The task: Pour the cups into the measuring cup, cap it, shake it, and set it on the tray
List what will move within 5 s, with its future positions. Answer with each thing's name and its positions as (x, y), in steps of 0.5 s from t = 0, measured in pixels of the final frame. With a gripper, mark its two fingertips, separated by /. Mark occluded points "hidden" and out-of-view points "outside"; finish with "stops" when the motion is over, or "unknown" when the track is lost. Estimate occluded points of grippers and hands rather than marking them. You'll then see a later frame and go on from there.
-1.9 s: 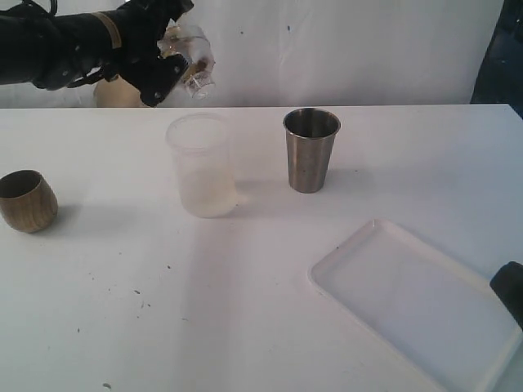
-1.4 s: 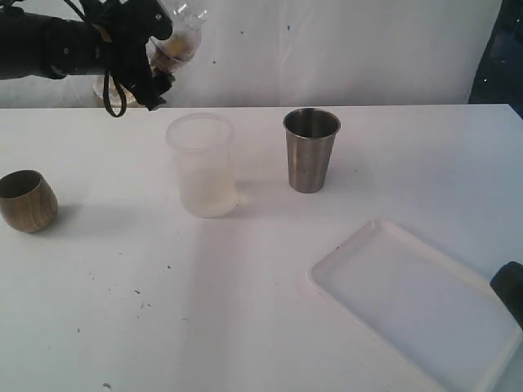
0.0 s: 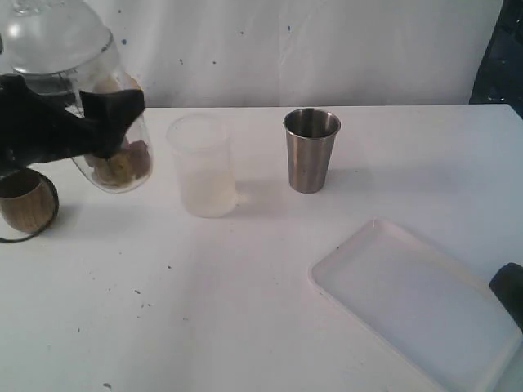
clear plastic shaker with lid: (85, 91) (243, 121) (350, 159) (398, 199) (427, 238) (435, 242) (431, 242) (429, 241) (427, 240) stops
robot's left gripper: (82, 86)/(146, 97) (259, 120)/(305, 148) (368, 151)/(414, 193) (386, 182)/(427, 222) (422, 220)/(457, 273) (422, 225)/(462, 284) (405, 232)/(444, 292) (370, 238)/(412, 284) (288, 237)/(291, 240) (44, 125)/(44, 125) outside

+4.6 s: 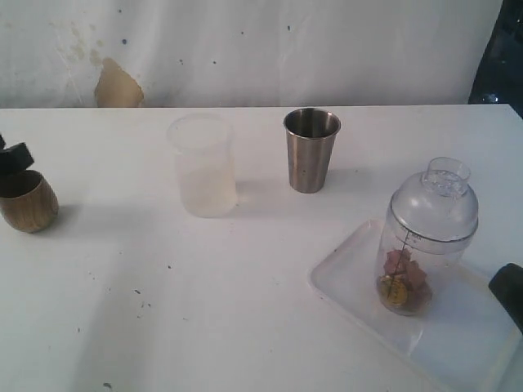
robot's right gripper: (494, 272)/(495, 272) (494, 272)/(494, 272) (494, 273)/(494, 273) (494, 273)/(494, 273) (494, 273)/(494, 273) (494, 273)/(494, 273) (494, 273)/(494, 273) (494, 273)/(494, 273) (513, 296)/(513, 296) outside outside

